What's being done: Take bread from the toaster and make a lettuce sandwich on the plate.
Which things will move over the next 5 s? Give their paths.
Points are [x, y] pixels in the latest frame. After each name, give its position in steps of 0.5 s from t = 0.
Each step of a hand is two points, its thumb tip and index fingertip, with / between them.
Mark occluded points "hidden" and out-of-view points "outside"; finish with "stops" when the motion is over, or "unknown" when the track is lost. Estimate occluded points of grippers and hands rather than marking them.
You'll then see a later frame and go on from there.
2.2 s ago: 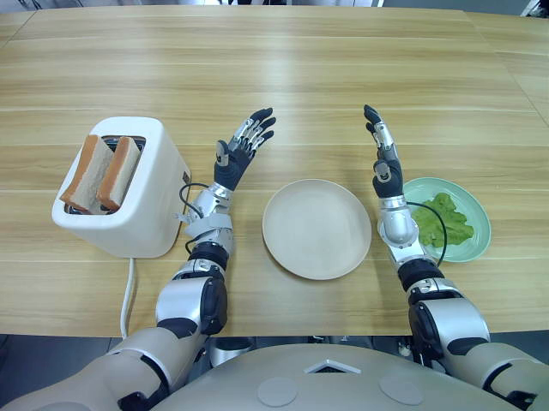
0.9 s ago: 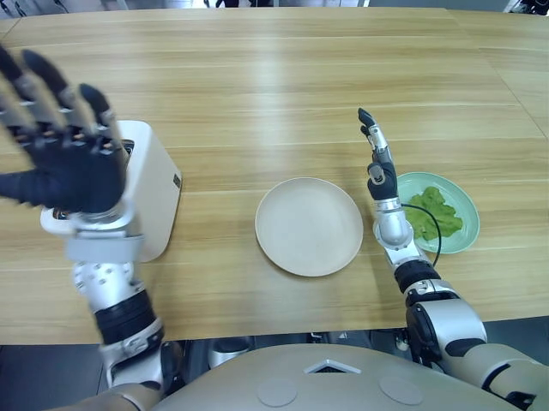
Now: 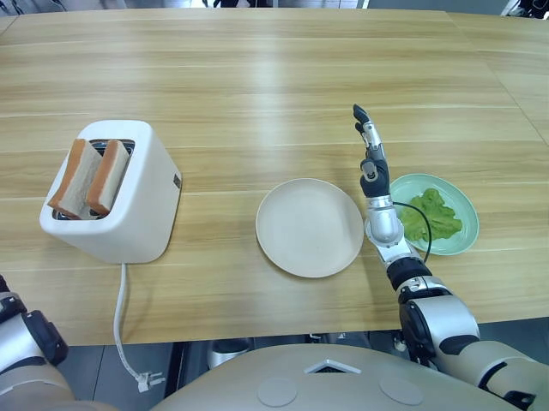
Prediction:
slice of white bread: [78, 182] [83, 177] [80, 179] [80, 179] [86, 178] [89, 176] [93, 177] [96, 175] [93, 175] [88, 170] [80, 162]
slice of white bread: [108, 179] [112, 176] [111, 176] [111, 176] [111, 176] [113, 176] [116, 176] [119, 172] [118, 176] stops
left robot hand: outside [66, 153]/[54, 101] [89, 180]/[83, 132] [78, 186]/[72, 137] [76, 193]/[73, 144] [90, 199]/[85, 152] [95, 193]/[85, 160] [93, 187]/[88, 165] [93, 197]/[88, 157] [89, 192]/[80, 155] [76, 175]/[63, 148]
right robot hand: [365, 163]/[355, 105] [366, 163]/[354, 105] [371, 164]/[358, 107] [372, 164]/[359, 107] [374, 164]/[361, 107] [375, 162]/[362, 104] [375, 164]/[362, 108] stops

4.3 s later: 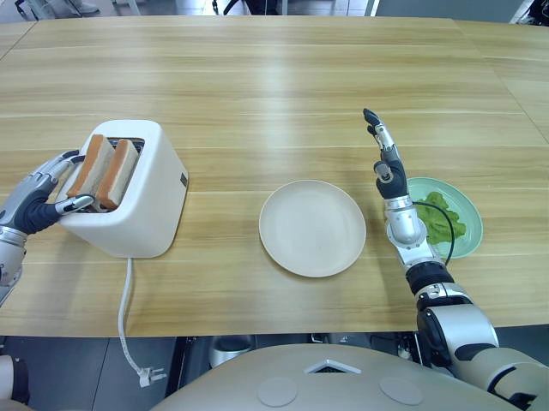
slice of white bread: [92, 174] [83, 165] [75, 157] [108, 126] [151, 89] [201, 96] [260, 170] [295, 216] [294, 219] [299, 222] [300, 223]
green lettuce leaf: [434, 219] [434, 219] [434, 219] [432, 219] [430, 219] [429, 218] [430, 218] [432, 218] [433, 218] [430, 213] [408, 203]
left robot hand: [93, 199]/[87, 158] [81, 182]/[69, 151] [69, 165]/[52, 143] [92, 112]/[73, 98] [125, 50]/[102, 43] [177, 49]/[156, 44] [258, 138]/[246, 130] [307, 190]/[300, 182] [307, 184]/[300, 184] [303, 181]/[304, 177] [293, 181]/[301, 166]
right robot hand: [378, 164]/[365, 109] [378, 165]/[364, 110] [378, 166]/[363, 110] [394, 164]/[391, 107] [415, 161]/[427, 102] [425, 170]/[447, 115] [418, 198]/[444, 154] [416, 215]/[440, 182] [421, 214]/[434, 193] [422, 204]/[429, 189] [402, 193]/[408, 178]

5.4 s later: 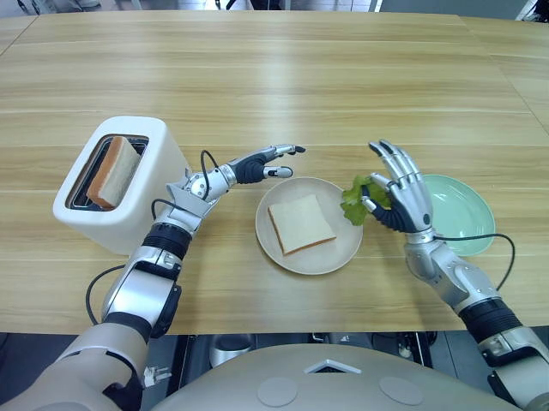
slice of white bread: [301, 224] [298, 223] [292, 219] stops
slice of white bread: [114, 176] hidden [106, 176] [106, 176] [106, 176] [107, 176] [107, 176] [106, 176] [106, 171] [99, 159] [91, 148]
green lettuce leaf: [368, 200] [311, 204] [296, 211] stops
beige round plate: [309, 226] [305, 224] [298, 221] stops
left robot hand: [293, 172]/[300, 150] [166, 144]/[225, 40] [98, 150]/[115, 76] [84, 171]/[85, 118] [91, 183]/[92, 136] [96, 188]/[97, 142] [98, 191]/[98, 151] [101, 198]/[97, 154] [112, 195]/[94, 159] [94, 167]/[77, 136] [75, 139]/[59, 114]
right robot hand: [365, 193]/[371, 176] [304, 212]/[302, 194] [287, 220]/[283, 204] [277, 241]/[269, 203] [276, 252]/[266, 198] [277, 250]/[266, 193] [279, 247]/[267, 189] [279, 247]/[267, 189] [278, 247]/[267, 189] [280, 245]/[270, 187] [282, 243]/[272, 184]

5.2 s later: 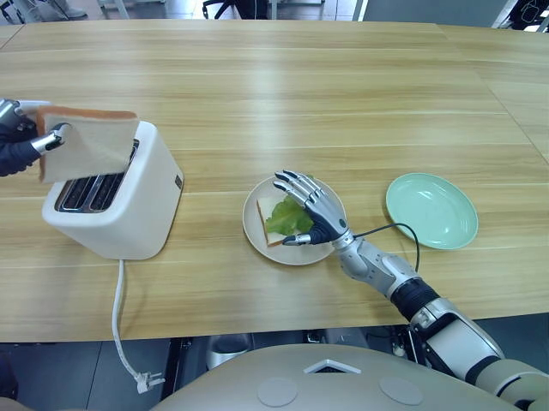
slice of white bread: [88, 143] [93, 118] [163, 86] [287, 154] [287, 194] [291, 206] [295, 220] [291, 217] stops
green lettuce leaf: [293, 211] [293, 211] [298, 210] [298, 210] [300, 210] [302, 209] [305, 208] [306, 207] [308, 206] stops
left robot hand: [68, 128]/[51, 104] [60, 91]/[41, 64] [125, 48]/[101, 27] [276, 121]/[265, 106] [283, 164]/[275, 155] [293, 176]/[288, 167] [295, 191]/[301, 183] [296, 189]/[300, 181] [297, 186]/[300, 177] stops
right robot hand: [283, 242]/[274, 183] [288, 237]/[280, 176] [317, 217]/[325, 146] [360, 206]/[391, 125] [321, 237]/[329, 163] [295, 259]/[292, 190] [282, 274]/[274, 211] [283, 275]/[275, 210] [283, 274]/[275, 207] [284, 271]/[277, 204] [282, 269]/[275, 206]

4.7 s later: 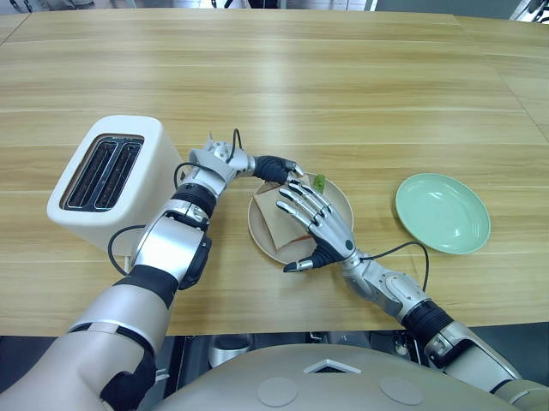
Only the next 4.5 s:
slice of white bread: [293, 218] [290, 217] [288, 217] [286, 217] [286, 218] [292, 216] [301, 213] [298, 212] [295, 207] [290, 182]
slice of white bread: [291, 212] [289, 214] [286, 215] [284, 216] [285, 218] [293, 217] [303, 215] [301, 213] [298, 209] [292, 182]
green lettuce leaf: [309, 205] [309, 203] [309, 201] [310, 199] [310, 201] [318, 201] [327, 198] [324, 197] [320, 191] [312, 165]
beige round plate: [300, 219] [297, 218] [294, 216] [291, 215] [292, 217] [295, 216] [299, 215] [296, 213] [294, 208] [288, 181]
left robot hand: [298, 182]/[303, 174] [296, 185]/[299, 176] [295, 188]/[296, 178] [293, 190]/[293, 180] [320, 128]/[311, 144] [300, 100]/[327, 101] [256, 118]/[323, 87] [250, 230]/[262, 213] [260, 266]/[269, 258] [266, 221]/[270, 215]
right robot hand: [284, 270]/[277, 203] [281, 269]/[274, 207] [279, 269]/[271, 212] [276, 268]/[268, 216] [277, 268]/[269, 218] [295, 247]/[291, 204] [324, 216]/[325, 188] [345, 218]/[337, 214] [323, 259]/[319, 255] [304, 231]/[302, 226]

